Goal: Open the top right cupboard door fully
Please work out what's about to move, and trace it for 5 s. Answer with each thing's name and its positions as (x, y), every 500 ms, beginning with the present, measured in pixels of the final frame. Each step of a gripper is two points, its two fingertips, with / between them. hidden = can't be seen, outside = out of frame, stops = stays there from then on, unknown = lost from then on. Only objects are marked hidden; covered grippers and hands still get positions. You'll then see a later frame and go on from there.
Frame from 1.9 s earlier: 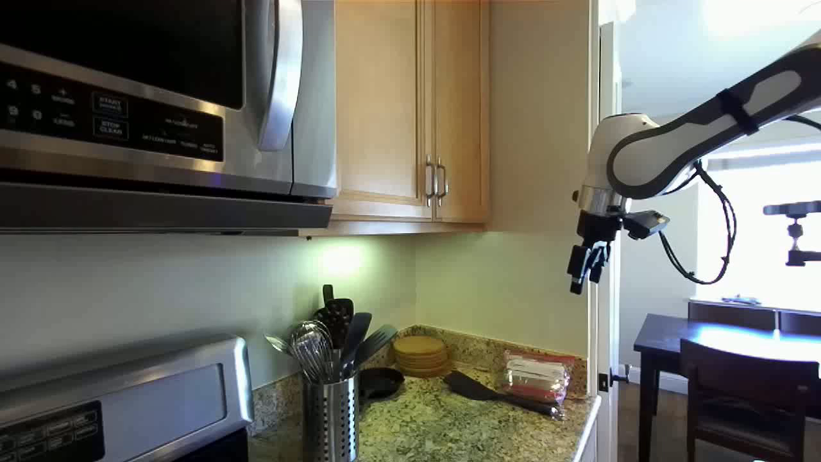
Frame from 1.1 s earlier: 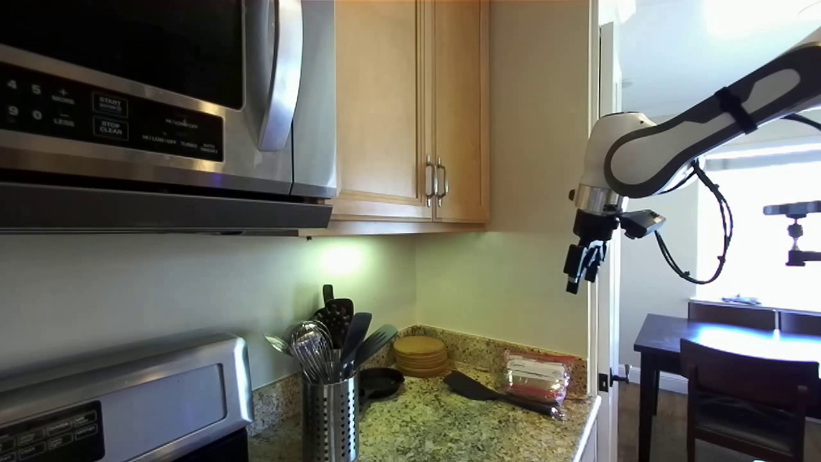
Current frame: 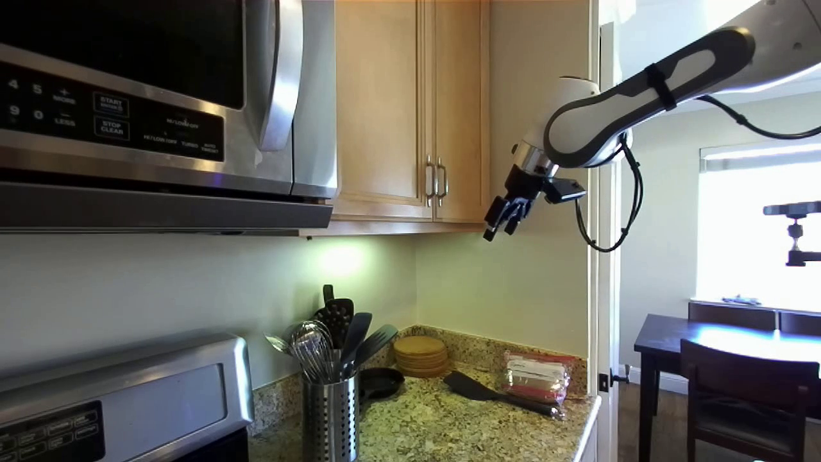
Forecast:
light wooden cupboard door: (460, 108) (460, 108) (460, 108) (460, 108) (460, 108) (460, 108) (460, 108) (463, 108) (472, 108) (488, 108) (506, 108)
gripper: (506, 232)/(488, 239) (501, 231)/(482, 238) (487, 204)/(468, 209) (471, 194)/(450, 198) (461, 192)/(443, 196) (449, 187)/(441, 187) (445, 187)/(441, 186) (450, 187)/(446, 186) (472, 185)/(468, 185) (501, 185)/(496, 186) (535, 185)/(531, 186)

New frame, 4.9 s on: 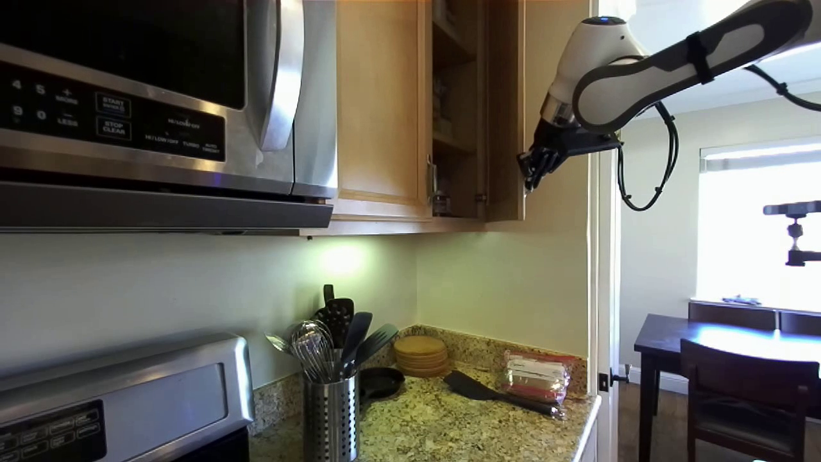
light wooden cupboard door: (505, 108) (508, 108) (507, 108) (508, 108) (509, 108) (511, 108) (518, 108) (522, 108) (526, 108) (530, 108) (533, 108)
gripper: (530, 186)/(526, 186) (544, 183)/(531, 186) (559, 181)/(531, 186) (562, 181)/(531, 186) (561, 181)/(529, 186) (571, 181)/(540, 186) (586, 182)/(554, 186) (591, 183)/(559, 186) (597, 185)/(567, 186) (602, 183)/(572, 182) (618, 158)/(587, 157)

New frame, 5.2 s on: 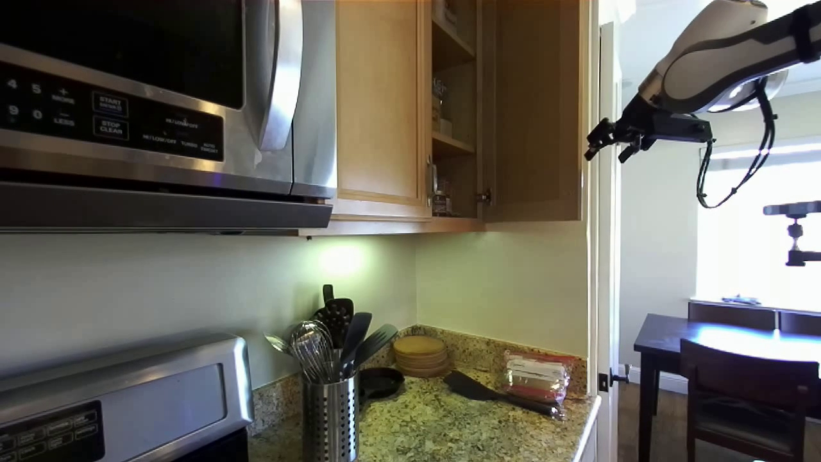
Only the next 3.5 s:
gripper: (618, 159)/(587, 157) (614, 146)/(586, 142) (600, 134)/(583, 129) (568, 147)/(564, 146) (545, 171)/(543, 171) (553, 184)/(551, 185) (571, 190)/(569, 191) (571, 193)/(565, 193)

